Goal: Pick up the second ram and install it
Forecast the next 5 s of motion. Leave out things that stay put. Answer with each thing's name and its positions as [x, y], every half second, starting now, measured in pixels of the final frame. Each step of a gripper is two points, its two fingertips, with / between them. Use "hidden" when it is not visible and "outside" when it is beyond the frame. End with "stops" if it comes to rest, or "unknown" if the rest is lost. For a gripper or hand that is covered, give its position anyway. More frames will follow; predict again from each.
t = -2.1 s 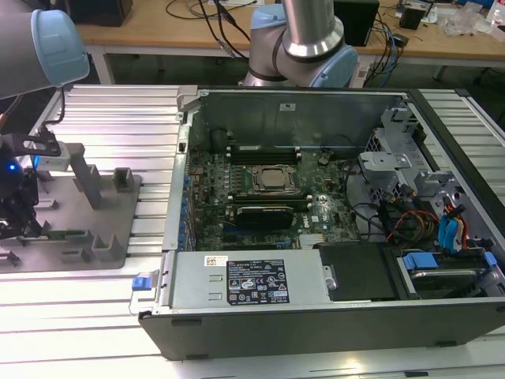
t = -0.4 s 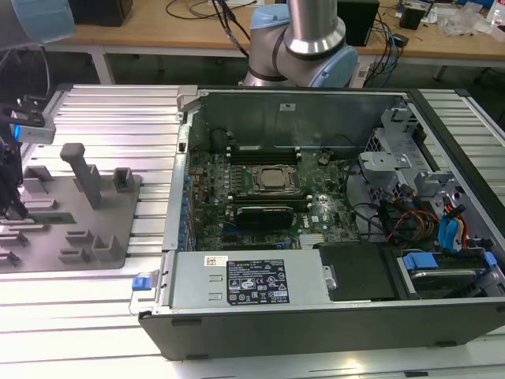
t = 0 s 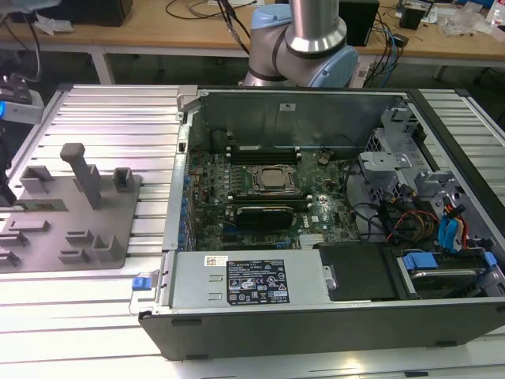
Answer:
green RAM stick: [17, 205] [10, 197] [2, 188] [0, 178] [0, 169] [0, 154] [0, 141] hidden hidden hidden hidden
gripper: [12, 217]/[12, 217] [2, 204]/[2, 204] outside outside outside outside outside outside outside outside outside

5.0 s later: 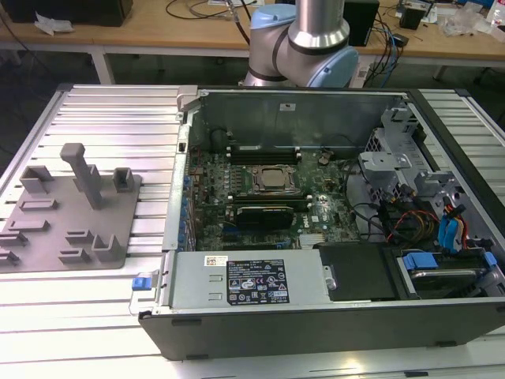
green RAM stick: hidden hidden [0, 91] [5, 94] [31, 97] [56, 99] [81, 101] [105, 103] [129, 106] [154, 108] [178, 111]
gripper: outside outside outside outside [26, 105]/[26, 105] [53, 107]/[53, 107] [73, 109]/[73, 109] [99, 110]/[99, 110] [134, 114]/[134, 114] [156, 116]/[156, 116] [177, 119]/[177, 119]

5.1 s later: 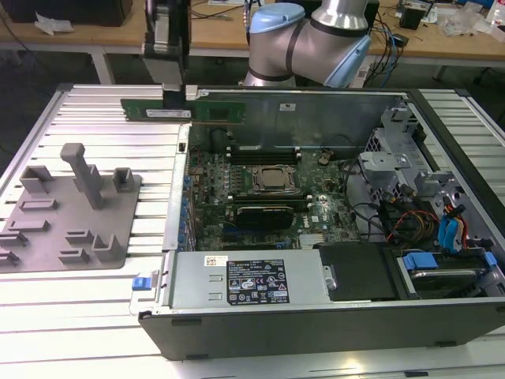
green RAM stick: [183, 111] [206, 114] [228, 116] [250, 119] [266, 122] [273, 129] [278, 135] [280, 139] [281, 145] [282, 154] [282, 157]
gripper: [180, 119]/[180, 119] [203, 122]/[203, 122] [224, 124]/[224, 124] [242, 125]/[242, 125] [257, 128]/[257, 128] [265, 136]/[265, 136] [269, 141]/[269, 141] [271, 145]/[271, 145] [274, 151]/[274, 151] [275, 159]/[275, 159] [273, 164]/[273, 164]

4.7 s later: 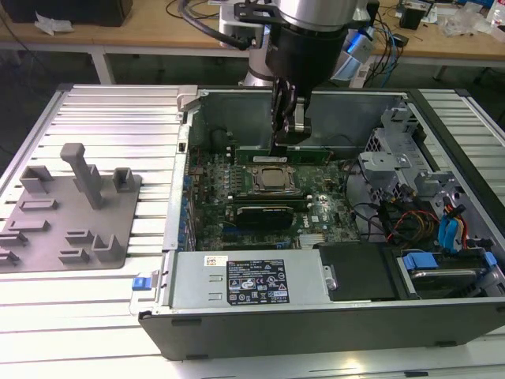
green RAM stick: [282, 157] [282, 157] [281, 159] [280, 162] [280, 163] [279, 164] [279, 165] [278, 167] [278, 170] [277, 173] [276, 177]
gripper: [274, 162]/[274, 162] [273, 163]/[273, 163] [272, 162]/[272, 162] [271, 167]/[271, 167] [270, 171]/[270, 171] [270, 171]/[270, 171] [270, 171]/[270, 171] [270, 171]/[270, 171] [270, 174]/[270, 174] [269, 179]/[269, 179] [268, 182]/[268, 182]

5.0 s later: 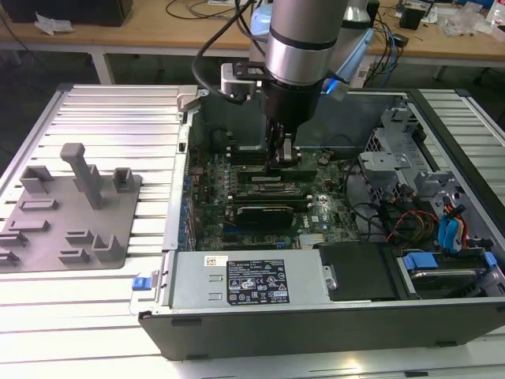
green RAM stick: [276, 177] [274, 178] [273, 179] [271, 181] [270, 182] [270, 183] [270, 184] [271, 186] [271, 187] stops
gripper: [268, 182]/[268, 182] [268, 185]/[268, 185] [265, 186]/[265, 186] [263, 186]/[263, 186] [262, 188]/[262, 188] [261, 189]/[261, 189] [263, 190]/[263, 190] [263, 191]/[263, 191] [262, 192]/[262, 192] [262, 195]/[262, 195] [263, 196]/[263, 196]

